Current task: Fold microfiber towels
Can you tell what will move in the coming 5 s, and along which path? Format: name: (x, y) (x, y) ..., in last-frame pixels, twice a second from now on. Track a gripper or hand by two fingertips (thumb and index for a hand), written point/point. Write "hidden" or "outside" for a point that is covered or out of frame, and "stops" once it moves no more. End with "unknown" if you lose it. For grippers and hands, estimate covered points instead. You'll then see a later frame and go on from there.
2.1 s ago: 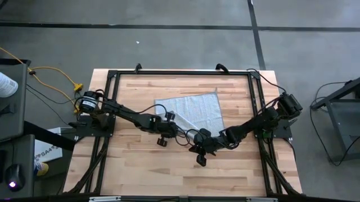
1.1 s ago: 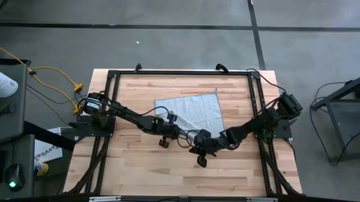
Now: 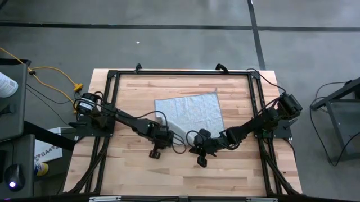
light blue microfiber towel: (191, 117) (188, 122) (186, 127) stops
robot's left gripper: (162, 149)/(162, 149) (158, 159)/(158, 159) (152, 165)/(152, 165) (151, 161)/(151, 161) (156, 156)/(155, 157) (152, 154)/(152, 156) (152, 145)/(152, 146) (154, 129)/(154, 131) (152, 125)/(152, 127) (155, 127)/(155, 128) (159, 126)/(159, 127)
robot's right gripper: (190, 151)/(190, 151) (190, 154)/(190, 154) (189, 156)/(189, 156) (189, 157)/(189, 157) (190, 160)/(190, 160) (190, 156)/(190, 156) (194, 141)/(194, 141) (198, 125)/(198, 125) (201, 119)/(201, 119) (207, 119)/(207, 119) (211, 118)/(211, 118)

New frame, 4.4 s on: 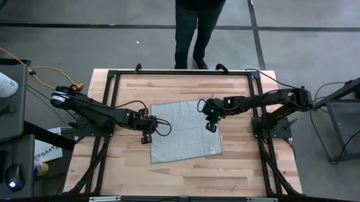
human hand: outside (163, 24)/(156, 34) outside outside outside outside outside outside outside (217, 2)/(214, 6) (221, 7)/(217, 10)
robot's left gripper: (154, 126)/(154, 127) (159, 126)/(159, 128) (160, 121)/(160, 122) (160, 120)/(160, 121) (160, 121)/(160, 122) (160, 122)/(160, 123) (161, 123)/(161, 124) (163, 122)/(163, 127) (159, 121)/(159, 126) (158, 129)/(158, 135) (154, 128)/(155, 133)
robot's right gripper: (206, 119)/(206, 119) (210, 118)/(210, 118) (214, 119)/(214, 119) (215, 119)/(215, 119) (212, 118)/(212, 118) (212, 119)/(212, 117) (212, 120)/(212, 117) stops

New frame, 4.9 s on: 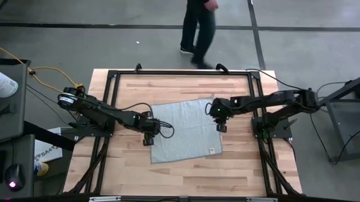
human hand: (218, 7)/(214, 10) (232, 6)/(227, 11) outside outside outside outside outside outside outside outside outside
robot's left gripper: (154, 127)/(155, 133) (154, 129)/(155, 134) (154, 129)/(155, 134) (154, 129)/(155, 135) (154, 129)/(155, 135) (155, 129)/(155, 135) (155, 130)/(156, 135) (154, 131)/(155, 135) (153, 133)/(153, 134) (153, 134)/(153, 134) (150, 126)/(150, 126)

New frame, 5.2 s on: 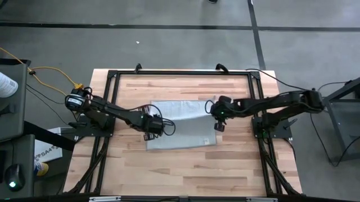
light blue microfiber towel: (182, 125) (182, 117) (183, 117) (183, 122) (182, 134) (182, 127) (184, 125) (185, 125) (186, 124) (186, 116) (185, 109)
robot's left gripper: (150, 121)/(150, 121) (150, 111)/(150, 111) (154, 108)/(154, 108) (153, 115)/(153, 115) (148, 125)/(148, 125) (146, 121)/(146, 121) (150, 133)/(150, 133) (153, 122)/(153, 122) (158, 109)/(158, 109) (158, 106)/(158, 106) (158, 95)/(158, 95)
robot's right gripper: (212, 115)/(212, 115) (213, 107)/(213, 107) (213, 108)/(213, 108) (210, 111)/(210, 111) (213, 124)/(213, 124) (217, 119)/(217, 119) (215, 132)/(215, 132) (219, 117)/(219, 117) (217, 107)/(217, 107) (216, 106)/(216, 106) (212, 97)/(212, 97)

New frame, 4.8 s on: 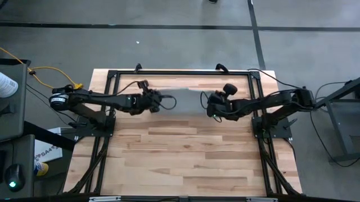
light blue microfiber towel: (186, 102) (184, 120) (183, 127) (183, 130) stops
robot's left gripper: (156, 90)/(156, 90) (155, 116)/(155, 116) (152, 133)/(152, 133) (153, 137)/(152, 139) (154, 140)/(153, 143) (155, 133)/(155, 136) (152, 125)/(152, 128) (152, 118)/(152, 121) (152, 112)/(152, 115) stops
robot's right gripper: (217, 91)/(217, 91) (212, 118)/(212, 118) (214, 131)/(214, 131) (211, 145)/(211, 143) (210, 150)/(211, 147) (204, 145)/(204, 141) (201, 133)/(202, 130) (200, 125)/(201, 122) (205, 118)/(207, 115) (208, 119)/(210, 117) (212, 119)/(212, 119)

